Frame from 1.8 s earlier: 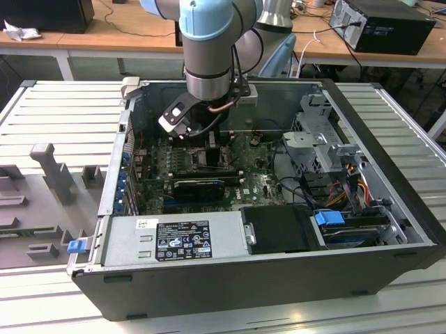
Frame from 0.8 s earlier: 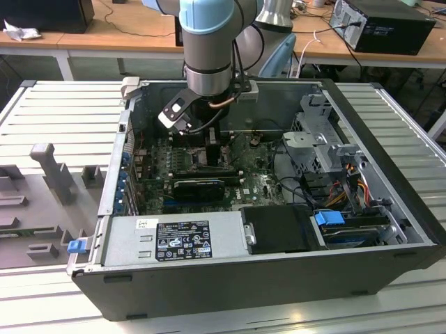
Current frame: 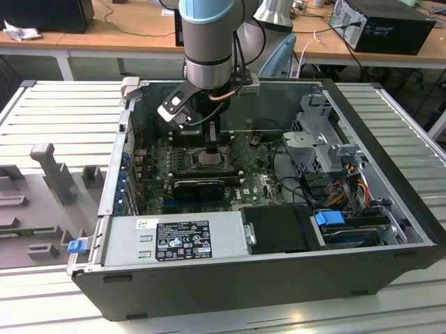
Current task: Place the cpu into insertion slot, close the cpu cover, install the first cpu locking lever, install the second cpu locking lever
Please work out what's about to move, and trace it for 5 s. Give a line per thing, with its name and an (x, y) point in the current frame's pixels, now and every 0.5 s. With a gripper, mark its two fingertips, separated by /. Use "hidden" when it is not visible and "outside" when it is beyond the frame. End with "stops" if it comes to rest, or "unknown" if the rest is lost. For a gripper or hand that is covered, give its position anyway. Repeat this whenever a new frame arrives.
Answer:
gripper: (212, 153)/(212, 153) (212, 153)/(212, 153) (212, 152)/(212, 152) (214, 152)/(214, 152) (215, 152)/(215, 152) (215, 151)/(215, 151) (217, 147)/(217, 147) (221, 146)/(221, 146) (223, 146)/(223, 146) (226, 146)/(226, 146) (227, 145)/(227, 145)

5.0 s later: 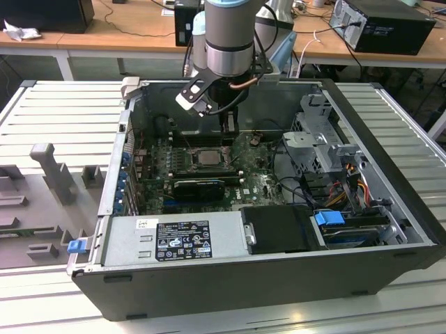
gripper: (227, 145)/(227, 145) (231, 145)/(231, 145) (232, 144)/(232, 144) (234, 142)/(234, 142) (236, 139)/(236, 139) (242, 139)/(242, 139) (250, 139)/(250, 139) (254, 140)/(254, 140) (250, 142)/(250, 142) stops

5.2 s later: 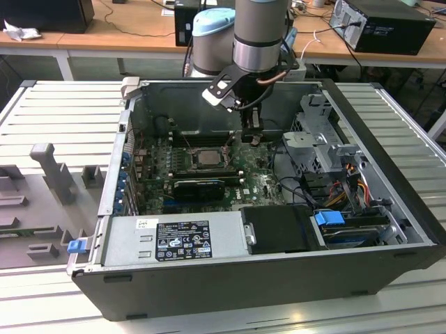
metal cpu cover: (226, 149) (226, 148) (226, 148) (226, 148) (226, 148) (225, 148) (223, 149) (220, 151) (216, 152) (213, 154) (210, 156)
gripper: (247, 142)/(246, 142) (244, 142)/(244, 142) (242, 142)/(242, 142) (242, 142)/(242, 142) (241, 142)/(241, 142) (239, 142)/(239, 142) (235, 142)/(235, 142) (231, 142)/(231, 142) (227, 145)/(227, 145) (218, 149)/(218, 148) (211, 149)/(211, 149)

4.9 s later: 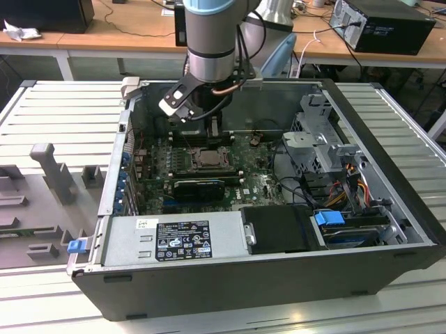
gripper: (212, 149)/(212, 149) (209, 149)/(209, 149) (208, 148)/(208, 148) (209, 146)/(209, 145) (209, 143)/(209, 143) (209, 138)/(209, 138) (209, 132)/(209, 132) stops

